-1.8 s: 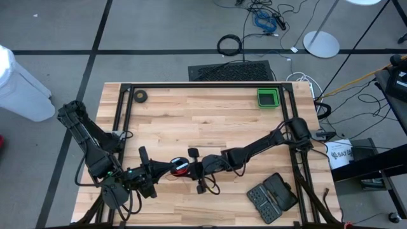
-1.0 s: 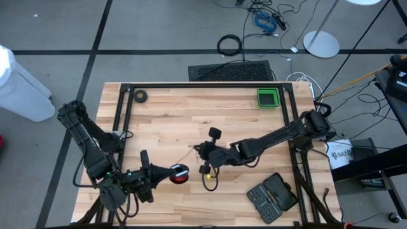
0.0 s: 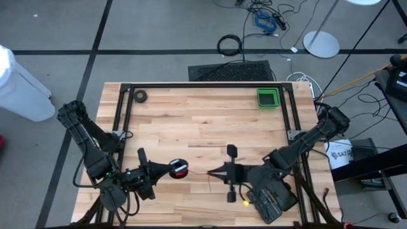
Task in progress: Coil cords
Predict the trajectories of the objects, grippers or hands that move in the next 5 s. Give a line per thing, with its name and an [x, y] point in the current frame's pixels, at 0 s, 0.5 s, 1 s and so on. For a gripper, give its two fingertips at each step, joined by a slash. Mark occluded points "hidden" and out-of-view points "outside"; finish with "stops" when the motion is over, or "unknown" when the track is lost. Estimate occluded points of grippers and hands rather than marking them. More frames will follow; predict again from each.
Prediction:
spool of red wire: [178, 169] [181, 165] [184, 161] [188, 156] [190, 160] [193, 164] [192, 167] [186, 169] stops
robot's left gripper: [173, 167]/[173, 167] [175, 163]/[175, 164] [179, 157]/[179, 158] [181, 154]/[181, 155] [183, 154]/[183, 154] [188, 157]/[188, 158] [185, 164]/[185, 164] [178, 169]/[178, 169] stops
robot's right gripper: [207, 172]/[207, 172] [206, 179]/[206, 179] [193, 178]/[193, 178] [187, 173]/[187, 173] [184, 172]/[184, 172] [182, 167]/[182, 167] [185, 163]/[185, 163] [192, 161]/[192, 161] [202, 161]/[202, 161] [208, 160]/[208, 160] [207, 162]/[207, 162]

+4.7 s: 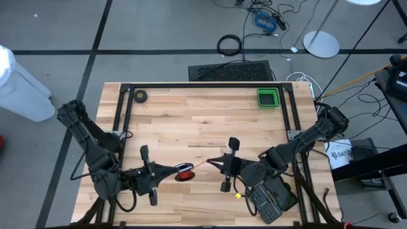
spool of red wire: [184, 172] [186, 168] [187, 163] [188, 158] [189, 158] [189, 158] [189, 157] [187, 154] stops
robot's left gripper: [177, 170]/[177, 170] [177, 170]/[177, 170] [180, 163]/[180, 163] [183, 156]/[183, 156] [184, 155]/[184, 155] [184, 156]/[184, 156] [184, 156]/[184, 156] [181, 150]/[181, 150] stops
robot's right gripper: [208, 160]/[208, 160] [206, 164]/[206, 164] [204, 171]/[204, 171] [196, 174]/[196, 174] [193, 171]/[193, 171] [194, 173]/[194, 173] [198, 171]/[198, 167] [187, 169]/[187, 161] [176, 172]/[176, 164] [174, 176]/[174, 168] [174, 175]/[173, 168]

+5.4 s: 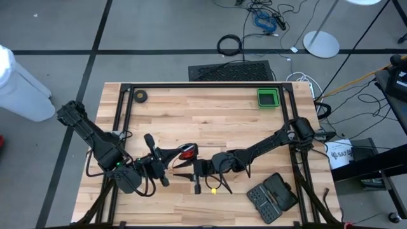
spool of red wire: [186, 152] [186, 152] [186, 152] [185, 155] [184, 156] [184, 156] [185, 155] [185, 155] [184, 159] [182, 164] [182, 163]
robot's left gripper: [181, 150]/[181, 150] [181, 150]/[181, 150] [181, 150]/[181, 150] [179, 156]/[179, 156] [178, 155]/[178, 155] [179, 154]/[179, 154] [180, 152]/[180, 152] [180, 152]/[180, 152] [177, 159]/[177, 159] [176, 163]/[176, 163] [175, 164]/[175, 164]
robot's right gripper: [173, 174]/[173, 168] [173, 172]/[173, 172] [174, 169]/[174, 169] [180, 157]/[180, 157] [174, 172]/[174, 169] [172, 174]/[172, 167] [170, 176]/[170, 170] [170, 173]/[170, 173] [176, 161]/[176, 161] [191, 151]/[191, 151] [195, 160]/[195, 160]

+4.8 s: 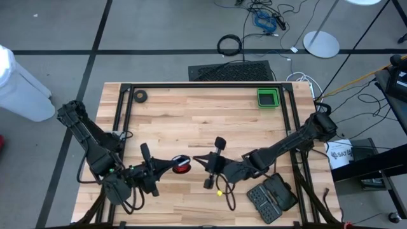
spool of red wire: [181, 164] [183, 163] [184, 161] [186, 159] [189, 159] [192, 158] [194, 161] [195, 164] [195, 166] [195, 168] [196, 169]
robot's left gripper: [176, 163]/[176, 163] [175, 164]/[175, 164] [174, 159]/[174, 159] [181, 155]/[181, 155] [184, 155]/[184, 156] [186, 156]/[186, 156] [187, 161]/[187, 161] [188, 165]/[188, 165] stops
robot's right gripper: [194, 157]/[194, 157] [194, 164]/[194, 164] [191, 172]/[191, 172] [186, 173]/[186, 173] [187, 167]/[187, 167] [187, 166]/[187, 166] [187, 169]/[188, 167] [189, 174]/[189, 172] [196, 173]/[196, 172] [200, 180]/[200, 178] [199, 177]/[199, 175]

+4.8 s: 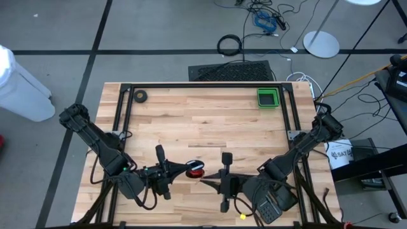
spool of red wire: [195, 169] [199, 169] [203, 168] [207, 170] [207, 179] [207, 186] [207, 187] [207, 187] [206, 187] [206, 186] [205, 184]
robot's left gripper: [189, 167]/[189, 167] [195, 168]/[195, 168] [199, 166]/[199, 166] [200, 166]/[200, 166] [202, 175]/[202, 175] [202, 180]/[202, 180] [202, 182]/[202, 182] [202, 182]/[202, 182] [202, 182]/[202, 182] [199, 174]/[199, 182] [197, 177]/[197, 186]
robot's right gripper: [201, 180]/[201, 179] [198, 174]/[198, 173] [196, 175]/[196, 174] [199, 186]/[199, 186] [213, 199]/[213, 198] [227, 196]/[228, 195] [213, 188]/[214, 179] [212, 186]/[212, 179] [212, 183]/[212, 183] [212, 181]/[212, 181] [210, 177]/[210, 177]

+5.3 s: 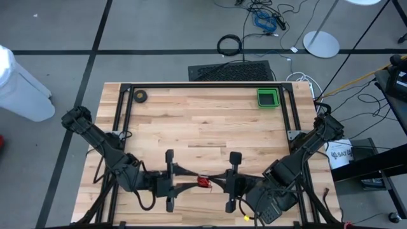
spool of red wire: [204, 181] [204, 181] [204, 181] [204, 181] [205, 181] [204, 181] [204, 181] [203, 177] [203, 175] stops
robot's left gripper: [198, 176]/[198, 185] [209, 176]/[209, 184] [210, 176]/[210, 184] [208, 179]/[208, 180] [198, 183]/[198, 183] [193, 183]/[193, 183] [189, 191]/[189, 191] [189, 187]/[189, 188] [189, 185]/[189, 188] [193, 173]/[193, 176] [195, 173]/[194, 176]
robot's right gripper: [209, 177]/[209, 177] [209, 177]/[209, 177] [209, 177]/[209, 177] [209, 177]/[209, 177] [210, 176]/[210, 176] [208, 173]/[208, 173] [208, 176]/[208, 176] [206, 170]/[206, 170] [205, 171]/[205, 171] [205, 171]/[205, 171] [201, 173]/[201, 173]

